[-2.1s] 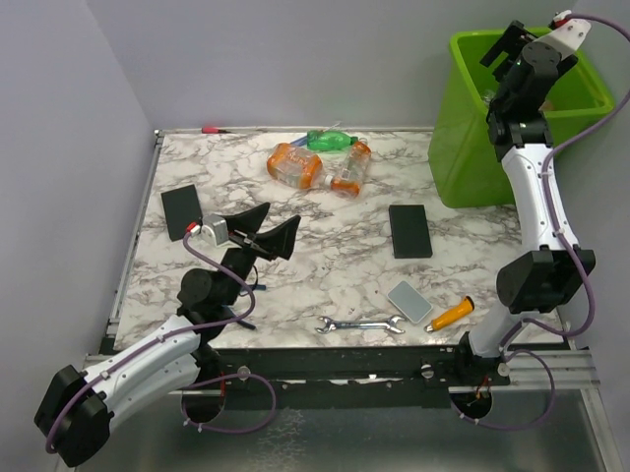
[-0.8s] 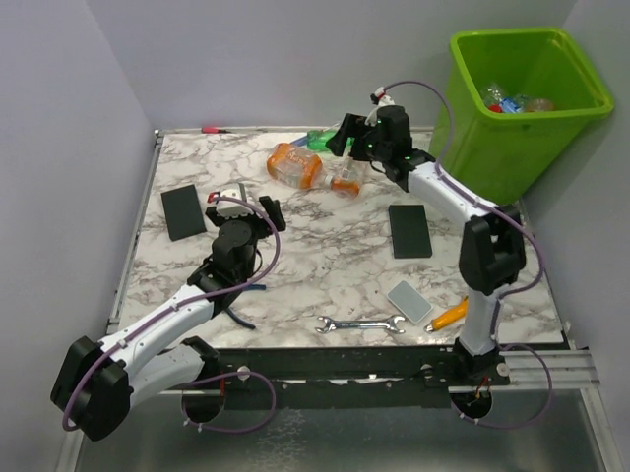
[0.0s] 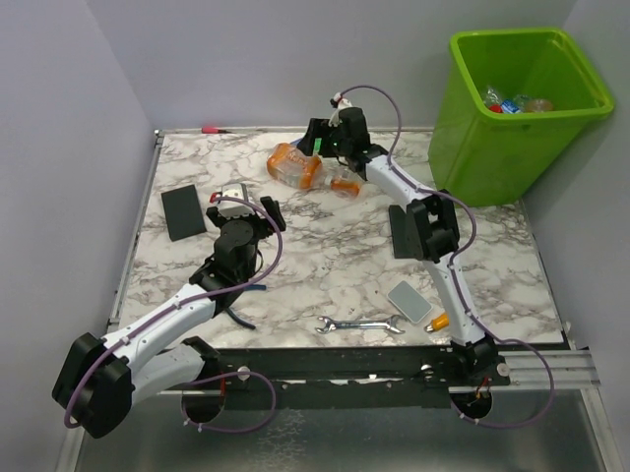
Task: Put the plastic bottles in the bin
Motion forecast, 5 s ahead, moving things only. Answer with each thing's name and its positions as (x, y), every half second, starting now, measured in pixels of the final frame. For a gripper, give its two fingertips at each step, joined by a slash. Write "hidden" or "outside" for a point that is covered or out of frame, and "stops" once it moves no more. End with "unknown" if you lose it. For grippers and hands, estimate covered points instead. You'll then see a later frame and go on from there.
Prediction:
wide orange-labelled bottle with white cap: (296, 167) (286, 179) (298, 224) (300, 245) (300, 246) (296, 242) (287, 234) (279, 227) (276, 228) (276, 231) (288, 246)
robot's left gripper: (240, 207)/(275, 201) (239, 207)/(275, 201) (237, 206)/(273, 200) (245, 207)/(282, 207) (281, 180)/(315, 183) (273, 214)/(303, 215) (261, 237)/(279, 232) (255, 241)/(281, 234) (250, 241)/(280, 230) (240, 240)/(265, 225) (263, 246)/(280, 237)
robot's right gripper: (297, 148)/(318, 148) (290, 177)/(312, 174) (299, 223)/(319, 217) (305, 218)/(330, 210) (340, 293)/(348, 291) (320, 286)/(334, 285) (307, 270)/(320, 272) (304, 251)/(324, 251) (321, 270)/(341, 268) (289, 219)/(308, 219) (301, 240)/(313, 241)

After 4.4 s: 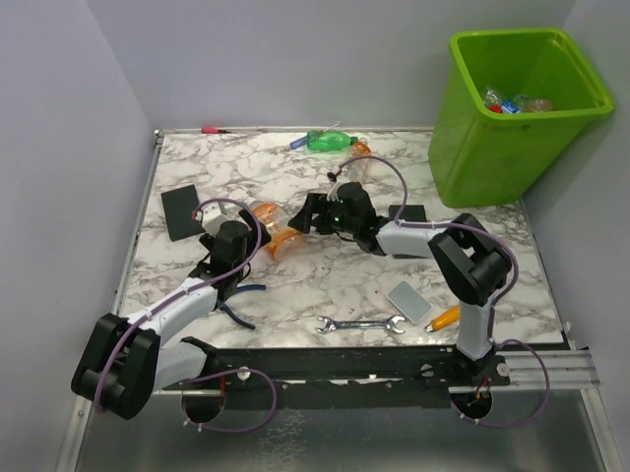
wide orange-labelled bottle with white cap: (275, 229) (286, 244) (298, 259) (301, 260) (303, 259) (308, 265) (314, 271) (315, 271) (312, 258) (313, 246) (307, 234)
robot's left gripper: (236, 240)/(262, 225) (260, 245)/(278, 235) (267, 258)/(291, 247) (263, 261)/(286, 251) (273, 261)/(296, 253) (270, 276)/(296, 266) (292, 275)/(314, 268) (300, 277)/(317, 270) (308, 268)/(318, 264) (309, 240)/(317, 242) (301, 204)/(316, 217)
robot's right gripper: (290, 223)/(310, 223) (296, 233)/(309, 234) (321, 269)/(338, 271) (307, 260)/(322, 267) (310, 262)/(320, 267) (324, 268)/(329, 272) (326, 272)/(329, 277) (327, 272)/(330, 277) (322, 259)/(323, 261) (324, 237)/(333, 230) (347, 182)/(370, 167)

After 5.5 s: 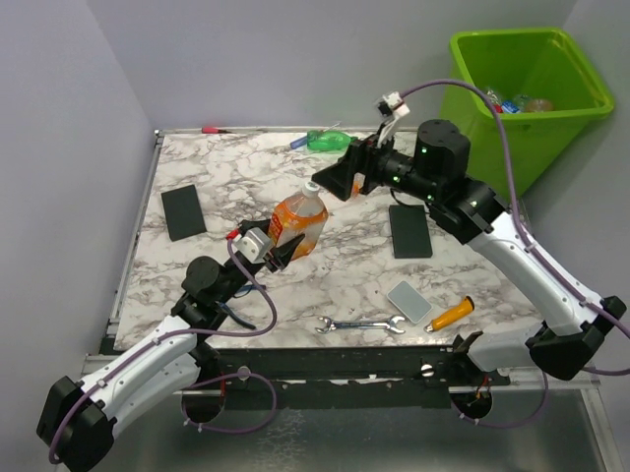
wide orange-labelled bottle with white cap: (298, 222) (293, 219) (313, 198) (513, 67) (535, 62) (523, 84) (511, 94) stops
robot's left gripper: (287, 217)/(303, 232) (282, 214)/(299, 228) (266, 204)/(300, 222) (237, 201)/(276, 206) (231, 201)/(270, 205) (232, 202)/(270, 205) (233, 202)/(272, 206) (237, 204)/(275, 209) (241, 209)/(279, 214) stops
robot's right gripper: (314, 176)/(337, 161) (298, 187)/(308, 182) (323, 160)/(327, 158) (551, 49)/(562, 54) (589, 14)/(598, 20) (554, 60)/(561, 66) (520, 33)/(552, 58) (394, 48)/(431, 54) (344, 154)/(373, 161) (353, 153)/(378, 165) (345, 165)/(366, 175)

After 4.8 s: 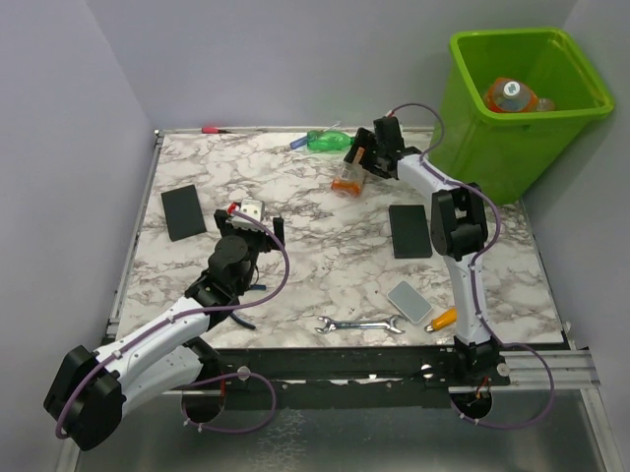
slim crushed orange-labelled bottle: (351, 168) (346, 173) (347, 175) (353, 178) (347, 184) (341, 189) (316, 191) (298, 194) (297, 194) (303, 187) (442, 126)
robot's left gripper: (243, 211)/(280, 216) (245, 210)/(282, 216) (259, 203)/(294, 213) (308, 209)/(324, 229) (336, 207)/(343, 223) (343, 220)/(343, 221) (316, 214)/(317, 214) (285, 218)/(286, 218) (286, 218)/(287, 218) (286, 218)/(290, 221) (255, 202)/(292, 222)
robot's right gripper: (346, 160)/(370, 171) (348, 176)/(360, 181) (336, 183)/(341, 183) (349, 193)/(350, 191) (339, 207)/(339, 204) (335, 211)/(335, 198) (364, 175)/(383, 152) (322, 183)/(347, 169) (301, 166)/(320, 155) (304, 163)/(308, 161) (424, 61)/(438, 60)

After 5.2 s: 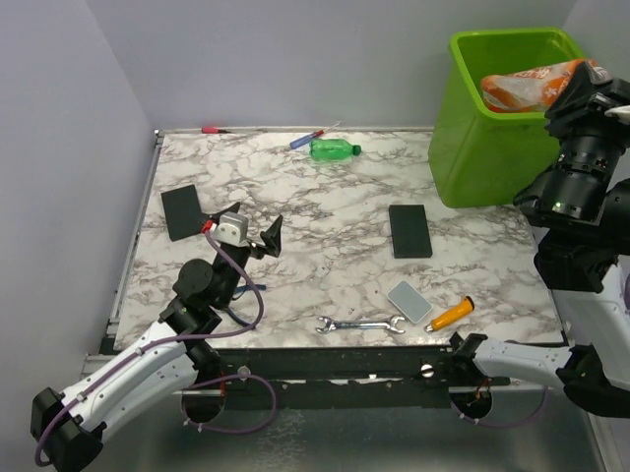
wide orange-labelled bottle with white cap: (510, 96) (501, 99) (486, 81) (482, 72) stops
slim crushed orange-labelled bottle: (539, 86) (528, 77) (520, 82) (545, 56) (525, 75) (518, 89) stops
green plastic bottle: (334, 149) (334, 149) (334, 149) (334, 149) (334, 149) (334, 149) (334, 149) (334, 149) (334, 149) (334, 149) (324, 158)
robot's left gripper: (242, 203)/(281, 215) (241, 204)/(280, 214) (242, 205)/(281, 215) (245, 206)/(283, 216) (244, 206)/(283, 216) (249, 207)/(286, 218) (265, 190)/(303, 194) (274, 177)/(305, 171) (255, 198)/(288, 194) (257, 203)/(289, 199) (256, 207)/(288, 203)
robot's right gripper: (584, 61)/(600, 68) (589, 29)/(602, 36) (554, 61)/(564, 69) (584, 32)/(593, 40) (563, 65)/(571, 72) (535, 23)/(570, 52) (410, 76)/(446, 85) (359, 141)/(387, 149) (354, 127)/(377, 134) (335, 134)/(354, 140) (317, 160)/(337, 165)

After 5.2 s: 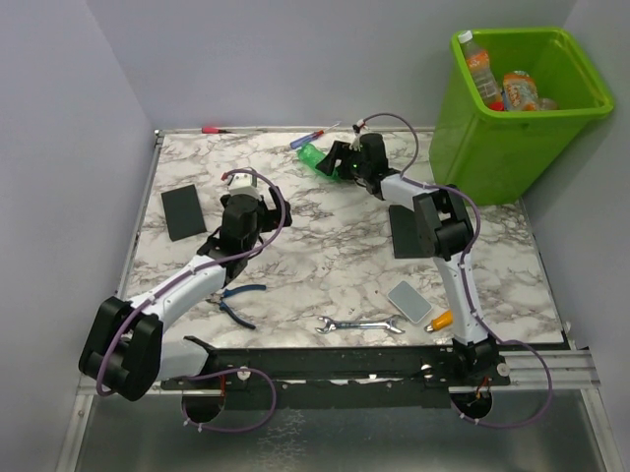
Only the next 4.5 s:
green plastic bottle: (319, 162) (333, 180) (348, 200) (359, 222) (359, 240) (350, 237) (343, 235) (342, 238) (347, 248) (346, 252)
robot's left gripper: (256, 208)/(288, 203) (252, 206)/(284, 201) (251, 192)/(287, 200) (322, 211)/(329, 249) (353, 226)/(345, 256) (348, 225)/(345, 240) (331, 217)/(342, 235) (346, 240)/(355, 257) (353, 247)/(358, 265) (353, 249)/(358, 266)
robot's right gripper: (317, 167)/(334, 170) (319, 186)/(326, 186) (339, 195)/(348, 195) (370, 245)/(381, 244) (364, 255)/(374, 252) (356, 253)/(376, 245) (402, 203)/(427, 190) (383, 206)/(405, 193) (358, 201)/(377, 184) (344, 214)/(361, 195)

